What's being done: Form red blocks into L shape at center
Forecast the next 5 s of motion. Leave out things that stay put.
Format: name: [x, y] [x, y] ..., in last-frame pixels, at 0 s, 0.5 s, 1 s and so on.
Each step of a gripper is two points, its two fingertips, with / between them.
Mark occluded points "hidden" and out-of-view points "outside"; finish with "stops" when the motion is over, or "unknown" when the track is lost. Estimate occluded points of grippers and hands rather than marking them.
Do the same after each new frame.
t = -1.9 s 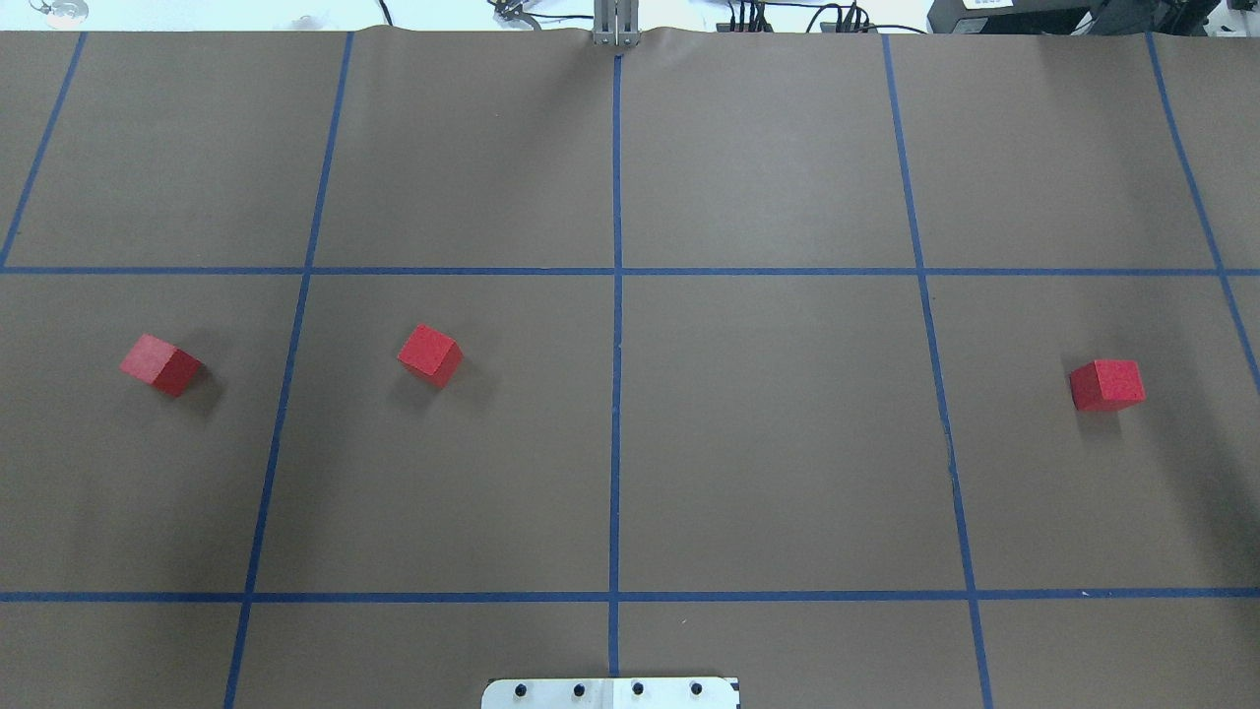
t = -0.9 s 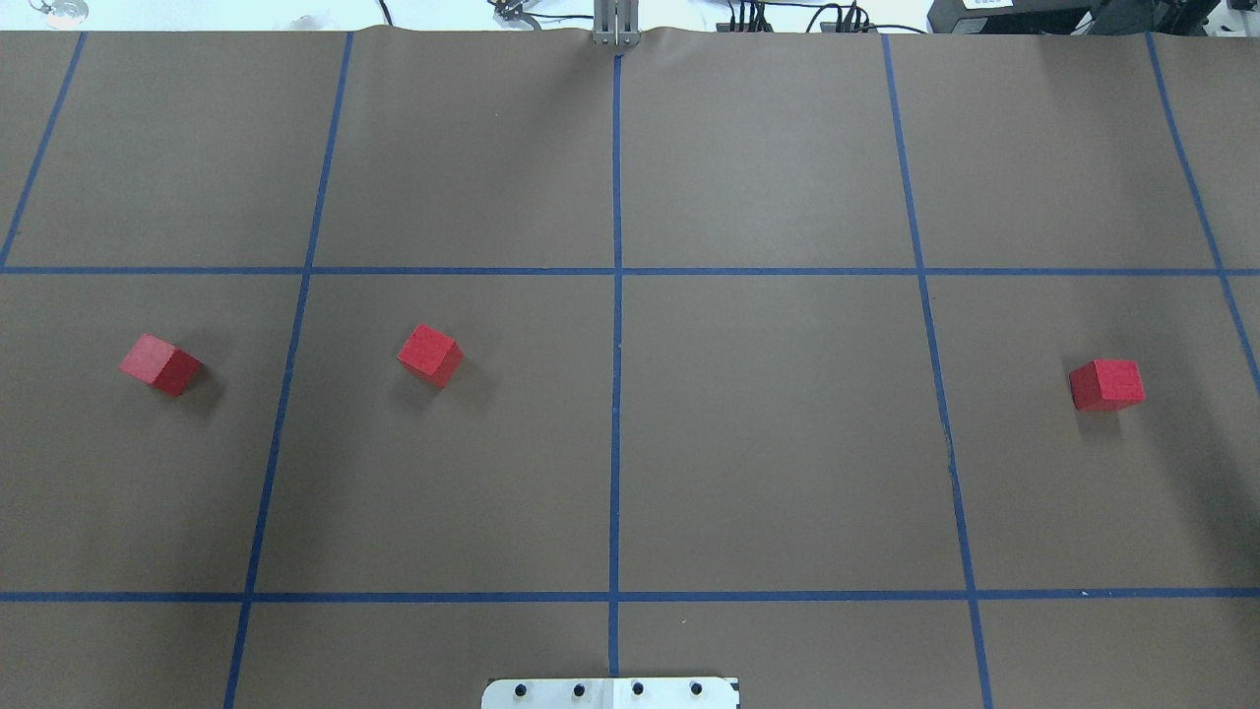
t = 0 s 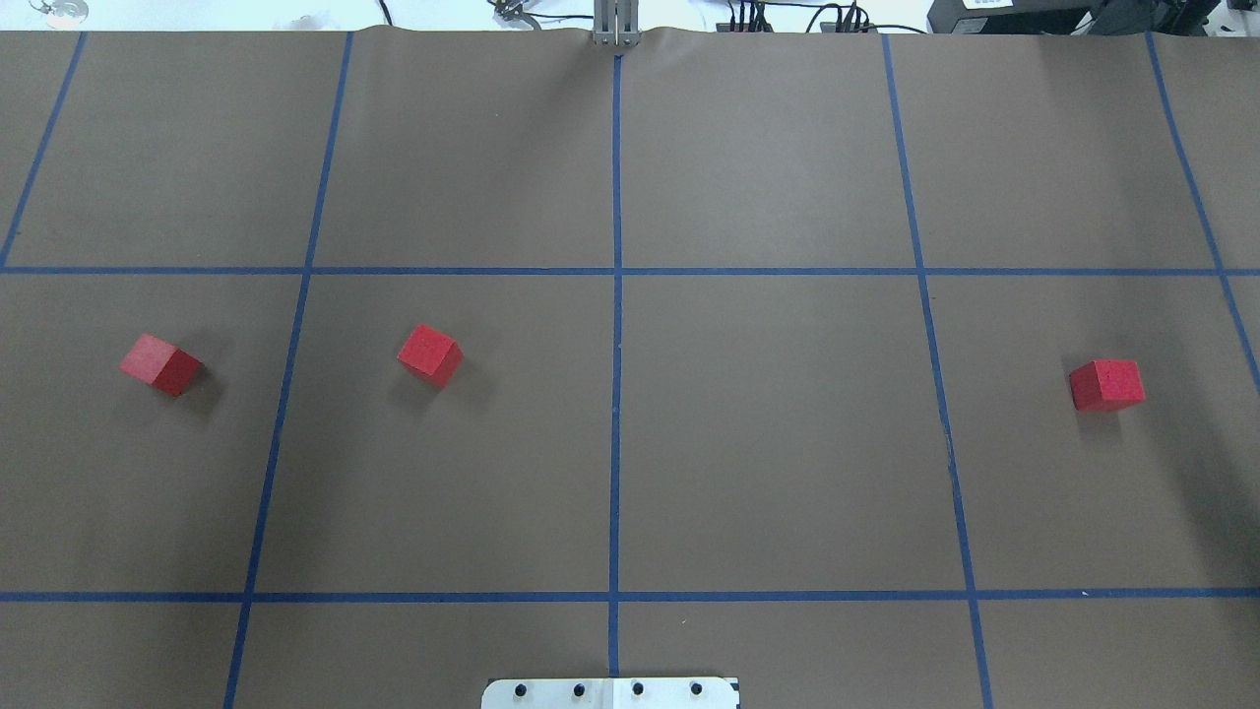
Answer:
red block: [1106, 384] [1106, 384] [1106, 384] [1106, 384] [1106, 384] [1106, 384] [1069, 358] [957, 334] [800, 325] [643, 316] [617, 332]
robot's right gripper: outside outside [1156, 343]/[1225, 342] [1105, 356]/[1174, 353] [1083, 371]/[1151, 367] [1086, 380]/[1135, 376] [1045, 345]/[1086, 343] [806, 308]/[850, 312] [634, 292]/[678, 297] [601, 314]/[643, 317] [598, 331]/[640, 333]

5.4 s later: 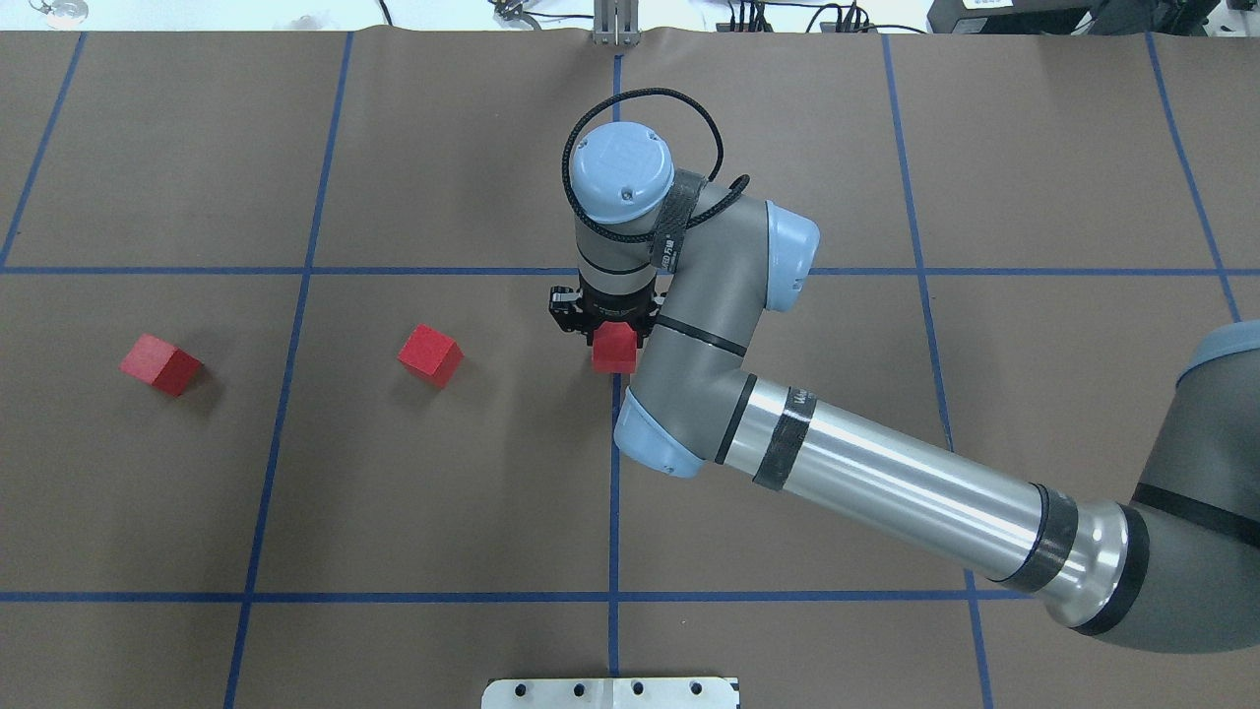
red block: [429, 354] [429, 354] [429, 354] [429, 354] [429, 354] [429, 354] [429, 354] [429, 354] [429, 354] [429, 354] [486, 321]
robot's left gripper: outside outside outside outside [18, 274]/[87, 274] [256, 321]/[325, 341] [383, 348]/[448, 370] [393, 338]/[458, 362] [397, 337]/[459, 361] [422, 345]/[460, 359] [473, 312]/[514, 320]
robot's right gripper: [597, 341]/[639, 342] [598, 350]/[640, 351] [593, 351]/[645, 352] [591, 316]/[664, 320] [769, 276]/[844, 288] [881, 272]/[954, 283] [896, 275]/[969, 285] stops

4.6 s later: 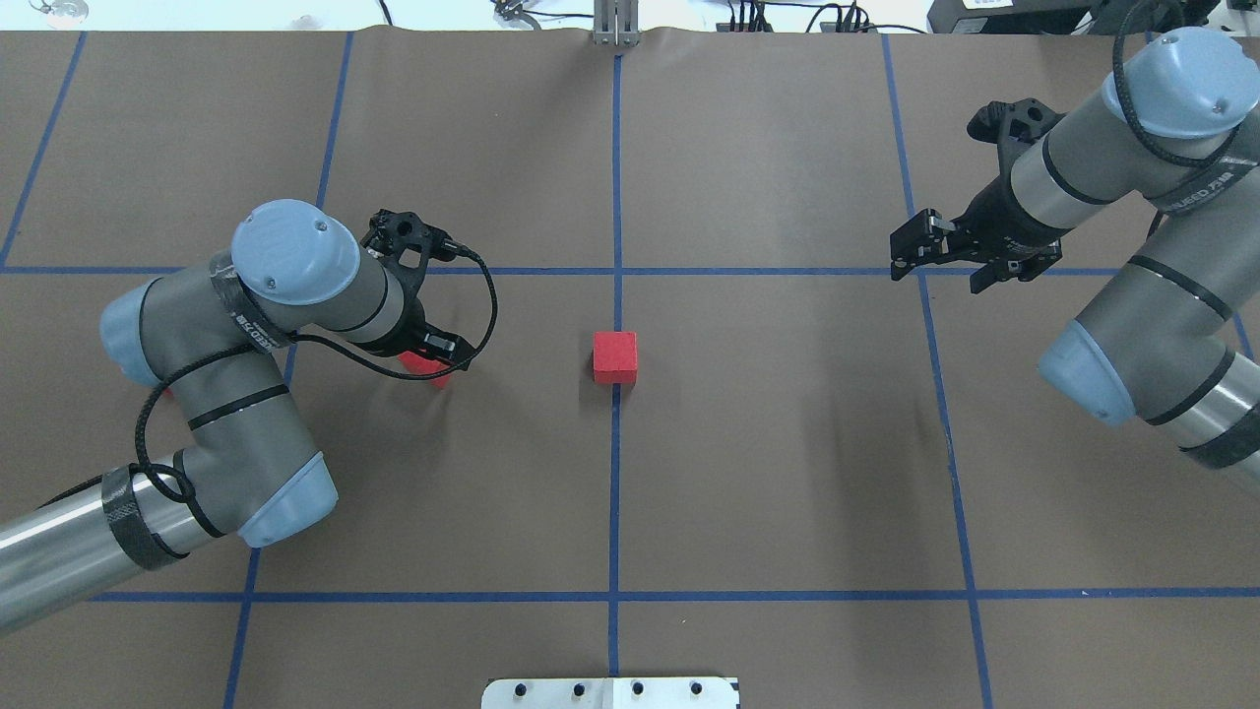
red block: [429, 354] [499, 316] [581, 282] [614, 286] [618, 291] [620, 296] [618, 299] [617, 302] [616, 306] [615, 313] [615, 320]
robot's left gripper: [425, 343]/[462, 357] [490, 303]/[531, 310] [565, 272]/[606, 275] [599, 279]/[639, 280] [605, 288]/[645, 288] [604, 290]/[645, 290] [597, 295]/[637, 295] [599, 296]/[639, 296] [596, 302]/[637, 302] [594, 313]/[635, 314] [596, 317]/[637, 317]

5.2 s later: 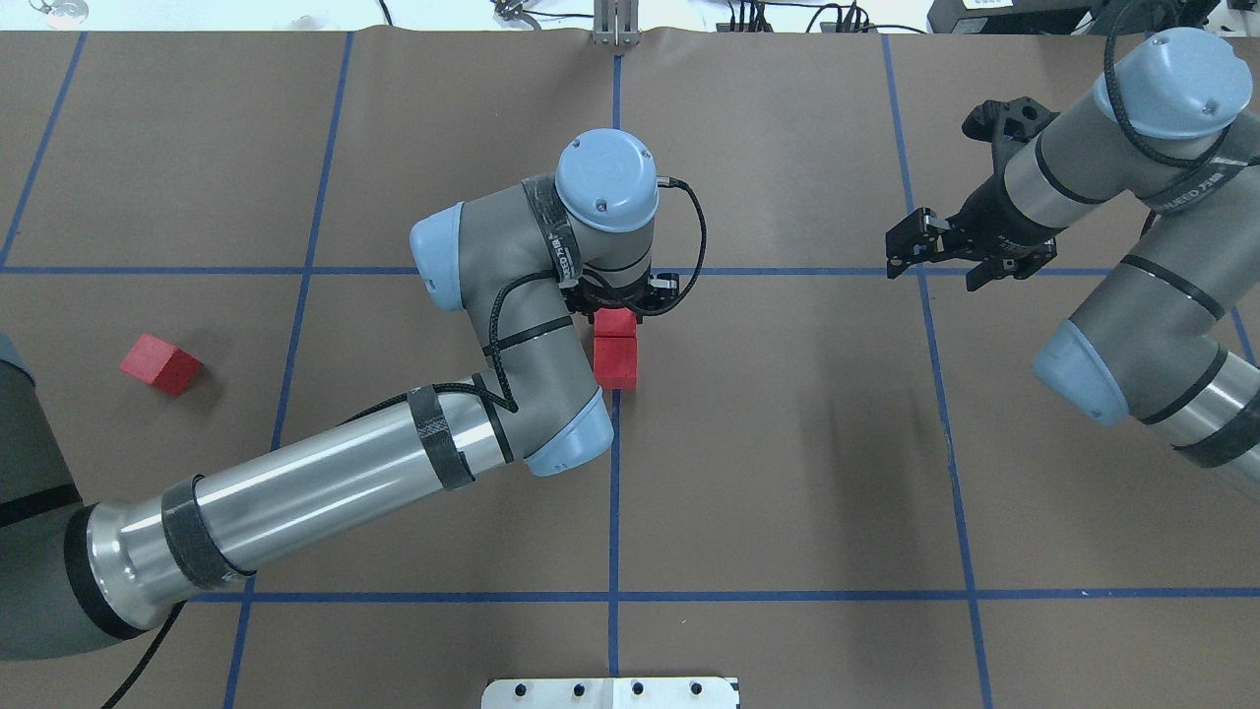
robot's left gripper: [598, 317]/[639, 318] [599, 321]/[640, 322] [599, 323]/[640, 324] [599, 323]/[640, 324] [600, 326]/[640, 326] [586, 332]/[642, 334] [588, 327]/[660, 329] [519, 333]/[594, 337] [287, 270]/[359, 289] [123, 237]/[196, 256] [97, 281]/[160, 305]

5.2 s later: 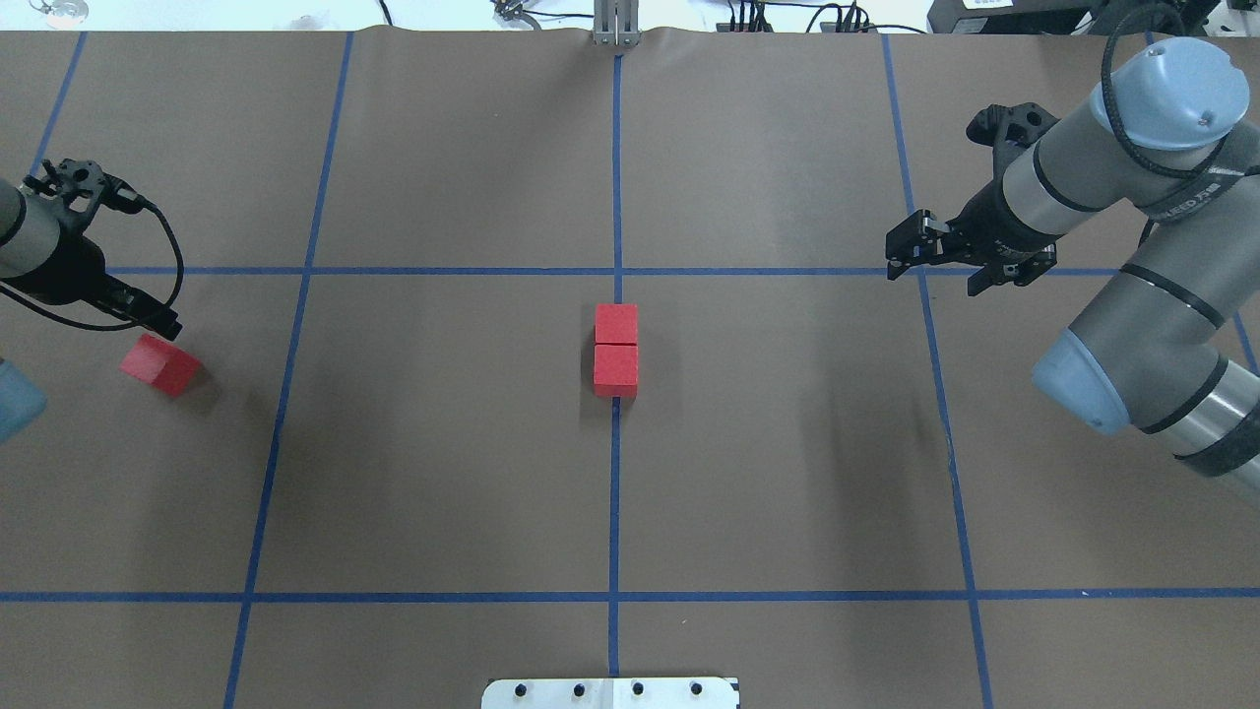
red block: [161, 364] [162, 365] [163, 366] [166, 365] [273, 337] [433, 317] [514, 310] [540, 308] [553, 313] [560, 320] [566, 325]
robot's left gripper: [116, 306]/[176, 332] [139, 329]/[195, 356] [149, 338]/[198, 362] [165, 340]/[200, 356] [236, 312]/[281, 303] [414, 336]/[448, 308] [498, 313]/[513, 278] [523, 320]/[527, 283] [542, 338]/[542, 300] stops

